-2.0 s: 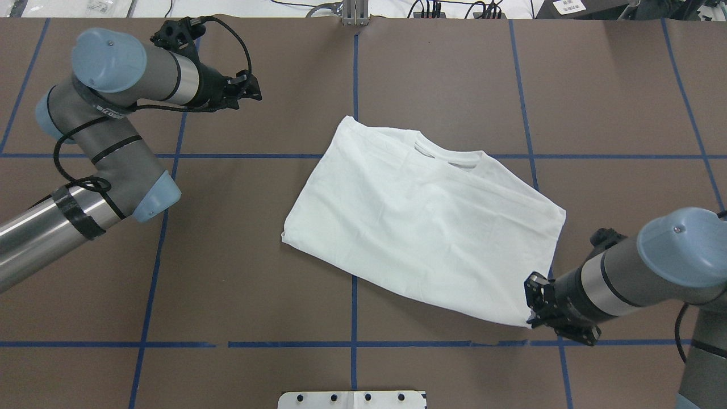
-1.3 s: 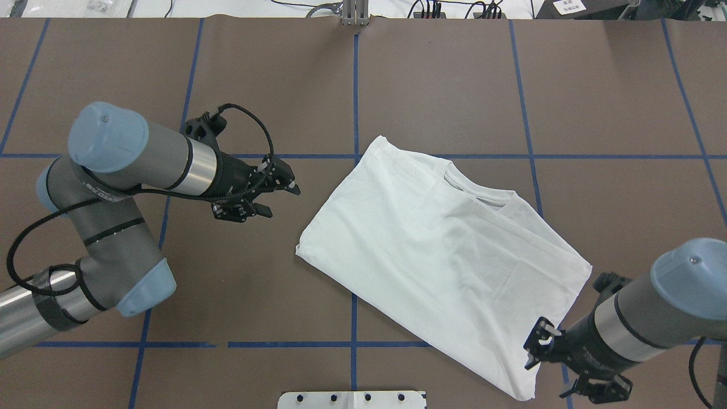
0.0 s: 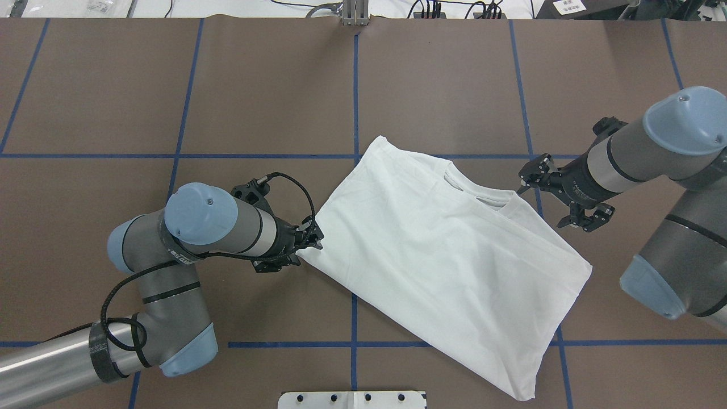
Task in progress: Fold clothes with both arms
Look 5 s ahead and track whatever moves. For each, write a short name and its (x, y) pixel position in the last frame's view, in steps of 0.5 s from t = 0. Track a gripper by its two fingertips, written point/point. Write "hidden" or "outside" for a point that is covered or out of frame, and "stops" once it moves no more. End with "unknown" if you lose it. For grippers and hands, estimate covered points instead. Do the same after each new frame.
white T-shirt: (444, 265) (431, 259) (413, 247) (381, 213) (360, 185) stops
robot's left gripper: (299, 260)/(320, 245) (298, 240)/(301, 239) (276, 196)/(276, 196) (278, 106)/(278, 106) (283, 70)/(288, 67) (277, 70)/(296, 59) (260, 85)/(280, 73) (256, 90)/(277, 78) stops
robot's right gripper: (521, 192)/(558, 223) (520, 191)/(556, 222) (515, 189)/(551, 220) (510, 185)/(546, 216) (499, 184)/(536, 215) (450, 203)/(485, 233) (421, 232)/(454, 263) (416, 248)/(447, 278) (419, 259)/(449, 287) (421, 263)/(446, 286) (422, 265)/(442, 284)

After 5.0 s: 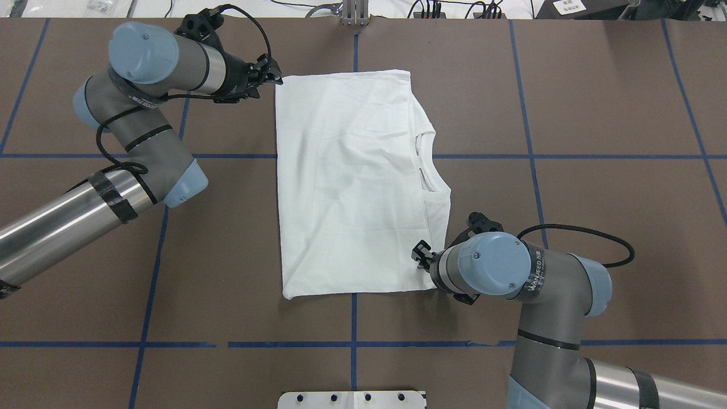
white T-shirt: (360, 185) (360, 185) (362, 188) (368, 196) (372, 203) (373, 205) (374, 207) (377, 212) (379, 210) (383, 192) (383, 173)
robot's left gripper: (260, 94)/(281, 81) (265, 97)/(286, 84) (270, 103)/(292, 89) (270, 170)/(292, 152) (289, 277)/(314, 259) (290, 309)/(315, 291) (292, 322)/(314, 307) (304, 314)/(306, 313) (306, 320)/(308, 319) (297, 240)/(299, 239) (310, 158)/(311, 157)
robot's right gripper: (422, 265)/(443, 285) (431, 272)/(434, 275) (435, 273)/(436, 275) (442, 283)/(444, 285) (446, 292)/(448, 293) (445, 293)/(447, 294) (444, 293)/(446, 294) (444, 293)/(445, 295) (455, 292)/(457, 294) (463, 217)/(465, 219) (453, 143)/(454, 145)

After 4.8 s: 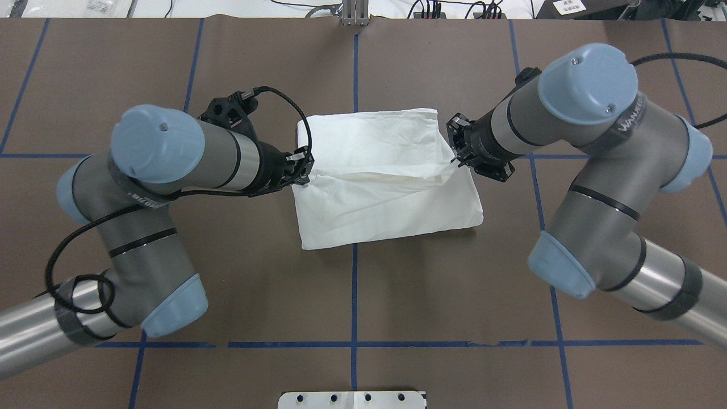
white T-shirt: (385, 180) (378, 161) (375, 153) stops
robot's left gripper: (304, 180)/(305, 179) (309, 119)/(310, 118) (278, 85)/(292, 79) (242, 72)/(267, 64) (149, 78)/(175, 81) (14, 83)/(43, 97) outside outside outside outside outside
robot's right gripper: (455, 161)/(457, 163) (439, 119)/(441, 121) (435, 81)/(452, 93) (484, 55)/(521, 71) (597, 60)/(637, 65) (715, 91)/outside outside outside outside stops

